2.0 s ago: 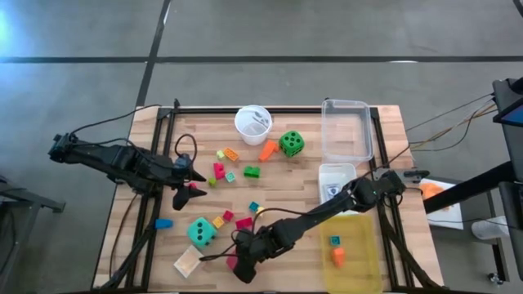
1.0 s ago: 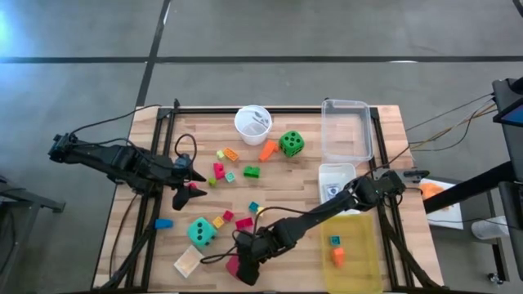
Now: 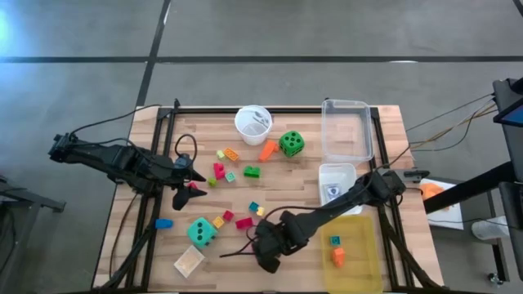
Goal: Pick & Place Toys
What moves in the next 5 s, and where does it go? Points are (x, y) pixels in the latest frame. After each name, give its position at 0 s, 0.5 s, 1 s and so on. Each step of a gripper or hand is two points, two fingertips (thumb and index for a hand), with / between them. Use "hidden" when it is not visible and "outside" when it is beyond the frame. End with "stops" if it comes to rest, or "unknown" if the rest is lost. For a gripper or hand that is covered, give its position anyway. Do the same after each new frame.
pink foam die: (266, 243) (288, 219) (288, 217) (287, 216) (286, 215) (288, 214) (288, 212) (288, 212) (288, 210) (288, 209) (292, 191)
robot's right gripper: (273, 244)/(276, 239) (288, 227)/(290, 223) (293, 224)/(294, 220) (290, 231)/(291, 220) (284, 233)/(286, 213) (286, 227)/(288, 207) (288, 224)/(289, 205) (287, 221)/(288, 205) (287, 219)/(288, 210) (286, 221)/(287, 216) (287, 202)/(289, 198)

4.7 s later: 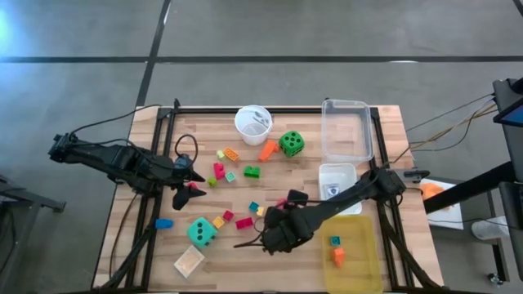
pink foam die: (288, 209) (295, 179) (310, 148) (324, 137) (333, 139) (342, 140) (338, 144) (335, 146) stops
robot's right gripper: (285, 218)/(286, 213) (296, 184)/(299, 181) (314, 150)/(318, 147) (329, 123)/(332, 122) (342, 127)/(345, 126) (337, 140)/(340, 138) (332, 145)/(333, 142) (330, 148)/(331, 146) (331, 148)/(333, 146) (329, 149)/(333, 145) (327, 149)/(336, 140)

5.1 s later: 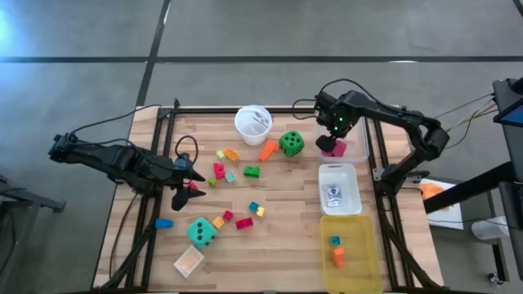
robot's left gripper: (205, 181)/(206, 194) (205, 181)/(206, 194) (205, 181)/(206, 194) (206, 179)/(206, 193) (210, 174)/(211, 188) (220, 177)/(220, 192) (237, 204)/(235, 219) (243, 216)/(243, 231) (242, 216)/(243, 230) (242, 221)/(242, 228) (244, 229)/(244, 237)
robot's right gripper: (327, 148)/(335, 139) (328, 141)/(337, 132) (318, 135)/(329, 125) (292, 146)/(301, 133) (280, 190)/(282, 173) (283, 207)/(285, 190) (286, 213)/(288, 196) (287, 216)/(289, 200) (291, 224)/(294, 206) (293, 229)/(296, 212) (288, 242)/(289, 223)

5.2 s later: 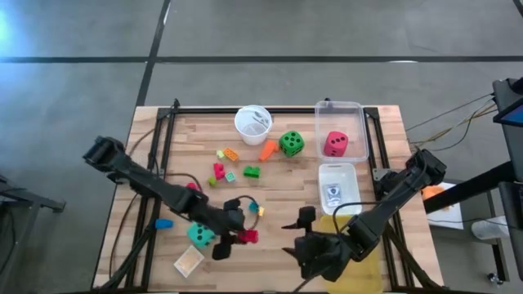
red building block: (248, 236) (248, 239) (249, 242) (253, 238) (255, 237) (254, 240) (273, 241) (297, 242) hidden hidden hidden
robot's left gripper: (247, 235)/(246, 243) (248, 244)/(245, 252) (250, 241)/(247, 249) (254, 238)/(251, 246) (255, 239)/(252, 246) (255, 241)/(251, 249) (254, 235)/(245, 254) (227, 203)/(229, 223) (215, 190)/(221, 210) stops
robot's right gripper: (281, 247)/(281, 228) (263, 253)/(262, 235) (258, 250)/(256, 232) (255, 247)/(253, 228) (254, 247)/(251, 229) (254, 246)/(252, 233) (259, 247)/(257, 234) (297, 248)/(297, 235) (334, 249)/(337, 238) (350, 249)/(355, 239) (349, 247)/(353, 238)

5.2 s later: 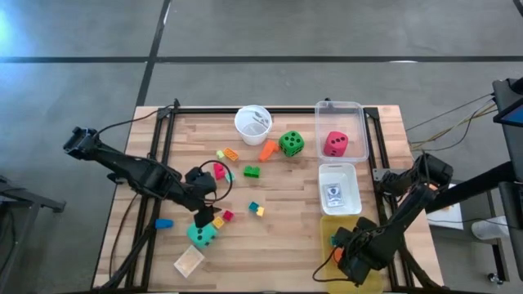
green plastic item: hidden hidden hidden hidden hidden hidden (121, 103) (129, 64) hidden hidden hidden
hand on the right: outside outside outside outside outside outside (113, 97)/(114, 101) (122, 54)/(126, 56) outside outside outside
hand on the left: outside outside outside outside outside outside outside (36, 46)/(38, 51) (36, 12)/(36, 18) outside outside
robot's left gripper: (215, 191)/(221, 210) (215, 190)/(221, 209) (215, 190)/(220, 209) (218, 178)/(226, 197) (228, 182)/(231, 203) (210, 201)/(214, 220) (191, 227)/(198, 246) (183, 255)/(189, 277) (186, 263)/(197, 284) (179, 258)/(192, 275) (178, 252)/(190, 269)
robot's right gripper: (347, 249)/(351, 240) (345, 255)/(350, 242) (352, 252)/(361, 235) (315, 235)/(326, 217) (312, 230)/(323, 213) (310, 230)/(321, 214) (308, 234)/(318, 217) (308, 235)/(316, 218) (308, 237)/(315, 218) stops

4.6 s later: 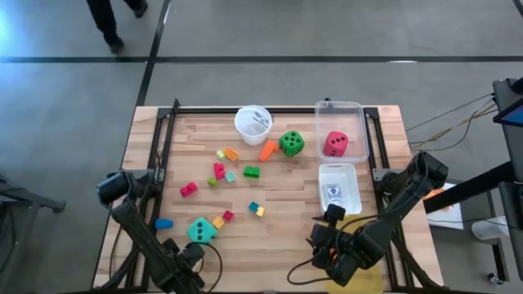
pale orange card deck: (189, 261) (189, 261) (189, 261) (189, 261) (189, 260) (191, 260) hidden hidden hidden (247, 257) (248, 256)
robot's left gripper: (177, 257)/(190, 274) (178, 252)/(190, 269) (182, 256)/(194, 272) (183, 253)/(195, 269) (184, 255)/(196, 271) (186, 261)/(191, 268) (188, 270)/(190, 273) (208, 279)/(210, 282) (244, 269)/(244, 274) (256, 260)/(256, 265) (259, 259)/(258, 264)
robot's right gripper: (307, 238)/(312, 219) (306, 239)/(311, 220) (306, 239)/(311, 220) (306, 239)/(311, 220) (305, 241)/(310, 221) (305, 241)/(310, 221) (301, 246)/(305, 226) (290, 261)/(291, 239) (267, 269)/(267, 246) (254, 266)/(255, 241) (252, 263)/(253, 242)

